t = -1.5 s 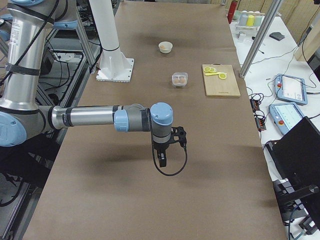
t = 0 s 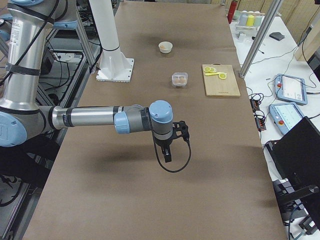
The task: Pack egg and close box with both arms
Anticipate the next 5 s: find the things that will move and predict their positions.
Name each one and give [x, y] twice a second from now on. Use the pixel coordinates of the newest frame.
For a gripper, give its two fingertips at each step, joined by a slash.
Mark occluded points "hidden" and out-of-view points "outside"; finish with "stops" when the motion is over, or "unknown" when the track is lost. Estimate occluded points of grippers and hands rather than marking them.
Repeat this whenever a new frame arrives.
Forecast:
robot's left gripper: outside outside outside outside/[185, 3] [190, 14]/[181, 16] [181, 31]/[172, 32] [173, 38]/[165, 39] [168, 45]/[160, 46] [167, 47]/[160, 48] stops
robot's right gripper: [163, 144]/[167, 161] [172, 133]/[178, 149] [174, 129]/[180, 144] [174, 127]/[181, 142] stops

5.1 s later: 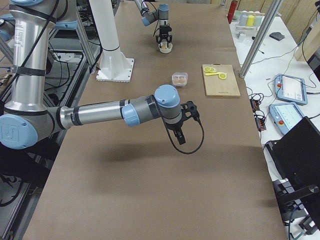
brown egg: [162, 47] [163, 47] [164, 47] [166, 47] [169, 47] [172, 49] [175, 59] [177, 67] [177, 70] [178, 72] [178, 73]
robot's left gripper: [166, 49]/[159, 49] [165, 49]/[159, 50] [165, 50]/[160, 50] [166, 48]/[162, 48] [170, 46]/[165, 46] [175, 50]/[170, 50] [180, 60]/[175, 61] [178, 68]/[173, 70] [178, 72]/[173, 74] [180, 72]/[175, 74] [180, 73]/[175, 75]
robot's right gripper: [174, 127]/[181, 142] [174, 127]/[181, 142] [175, 127]/[182, 142] [175, 127]/[182, 142] [175, 127]/[182, 142] [176, 126]/[183, 141] [181, 122]/[186, 137] [183, 120]/[187, 136] stops

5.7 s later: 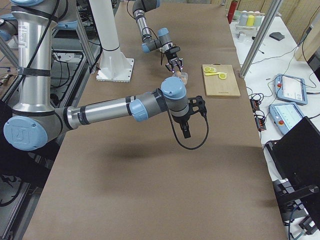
robot's left gripper: [181, 73]/[176, 76] [180, 74]/[175, 76] [179, 75]/[173, 77] [178, 75]/[172, 77] [179, 73]/[172, 76] [180, 70]/[173, 72] [187, 61]/[183, 61] [193, 37]/[191, 38] [196, 15]/[193, 18] outside/[191, 4] outside
robot's right gripper: [183, 120]/[188, 135] [183, 119]/[188, 135] [183, 120]/[188, 136] [183, 120]/[188, 136] [183, 120]/[188, 135] [183, 119]/[188, 135] [183, 116]/[186, 132] [184, 108]/[186, 124] [184, 99]/[186, 114] [184, 88]/[185, 102] [187, 79]/[188, 89]

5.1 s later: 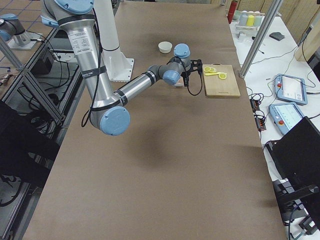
robot's right gripper: [187, 79]/[187, 87] [183, 80]/[183, 80] [179, 73]/[179, 73] [178, 69]/[178, 69] [183, 70]/[183, 70] [190, 74]/[190, 75] [198, 88]/[201, 96] [186, 119]/[191, 133] [166, 143]/[168, 159] [162, 146]/[163, 162] [162, 143]/[164, 159]

